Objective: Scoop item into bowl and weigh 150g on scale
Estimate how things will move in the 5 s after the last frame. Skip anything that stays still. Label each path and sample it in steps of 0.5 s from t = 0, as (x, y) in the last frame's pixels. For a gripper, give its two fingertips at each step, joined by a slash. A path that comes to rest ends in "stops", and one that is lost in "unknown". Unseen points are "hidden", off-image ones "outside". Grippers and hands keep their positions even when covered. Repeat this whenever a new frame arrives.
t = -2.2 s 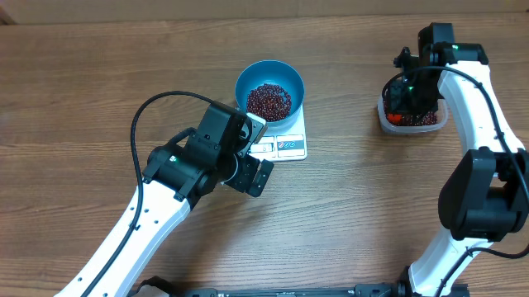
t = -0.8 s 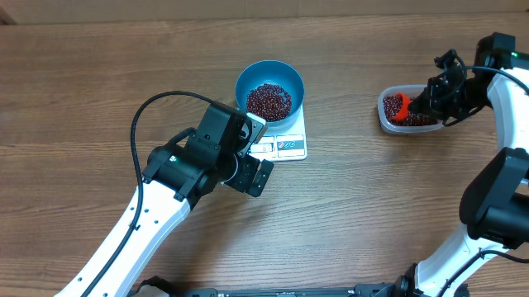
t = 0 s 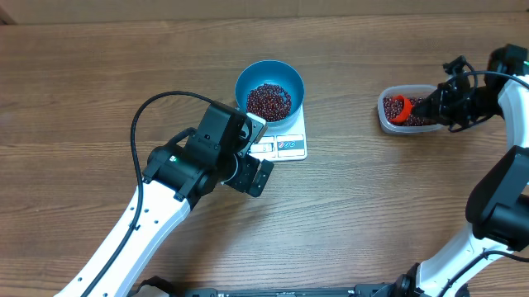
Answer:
orange measuring scoop: (403, 109) (412, 110) (415, 106) (409, 97) (372, 88) (308, 74) (282, 83) (279, 86) stops
robot's right gripper: (414, 113)/(414, 113) (427, 115)/(427, 115) (433, 114)/(433, 114) (429, 107)/(429, 107) (393, 99)/(393, 99) (334, 81)/(334, 81) (303, 87)/(303, 87) (296, 89)/(296, 89) stops

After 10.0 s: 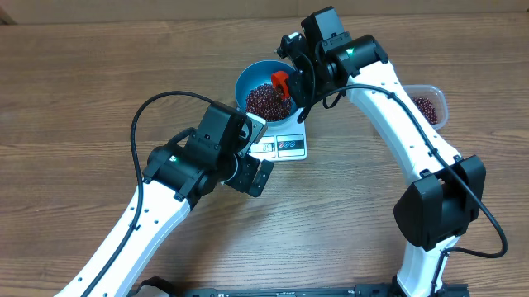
orange measuring scoop: (281, 84) (282, 86) (280, 87) (274, 81) (269, 75) (292, 64) (339, 56) (369, 71) (383, 88) (397, 105) (397, 111)
robot's right gripper: (294, 91)/(294, 91) (296, 92)/(296, 92) (290, 98)/(290, 98) (294, 83)/(294, 83) (286, 85)/(286, 85) (305, 75)/(305, 75) (361, 64)/(361, 64) (429, 87)/(429, 87) (435, 107)/(435, 107) (411, 119)/(411, 119) (392, 119)/(392, 119)

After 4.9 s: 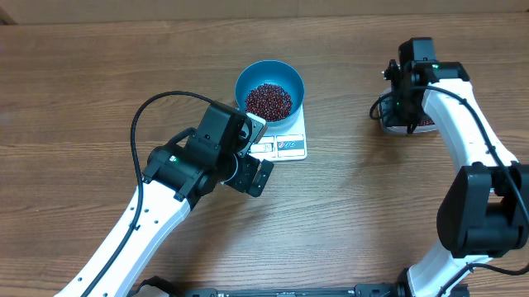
orange measuring scoop: (397, 111) (399, 111) (401, 111) (403, 110) (403, 110) (405, 109) (410, 106) (416, 103) (403, 94) (350, 74) (303, 72)
robot's right gripper: (393, 119)/(393, 119) (398, 117)/(398, 117) (406, 115)/(406, 115) (407, 114)/(407, 114) (409, 116)/(409, 116) (416, 116)/(416, 116) (425, 115)/(425, 115) (435, 115)/(435, 115) (428, 105)/(428, 105) (366, 86)/(366, 86) (309, 82)/(309, 82)

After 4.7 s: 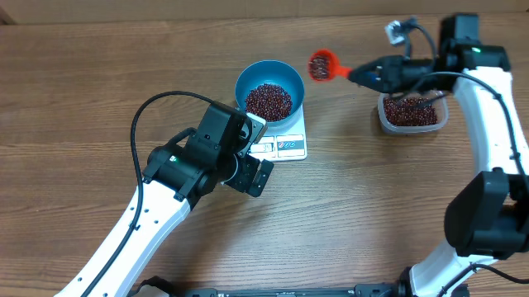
orange measuring scoop: (326, 66) (292, 75) (281, 78) (283, 79) (283, 79) (283, 79) (284, 79) stops
robot's right gripper: (346, 76)/(346, 76) (299, 85)/(299, 85) (296, 85)/(296, 85) (297, 87)/(297, 87) (297, 87)/(297, 87) (298, 87)/(298, 87) (299, 87)/(299, 87) (298, 91)/(298, 91) (300, 90)/(300, 90) (300, 90)/(300, 90) (299, 94)/(299, 94)

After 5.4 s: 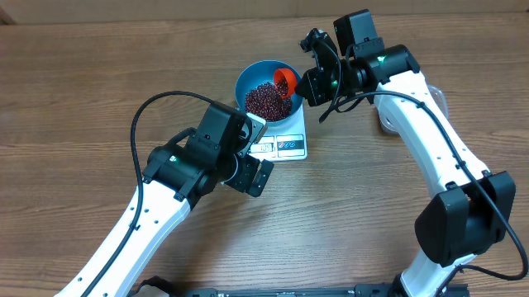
orange measuring scoop: (286, 83) (283, 89) (285, 85) (285, 85) (285, 85) (285, 85) (285, 85) (280, 91) (281, 90) (279, 94) (278, 90)

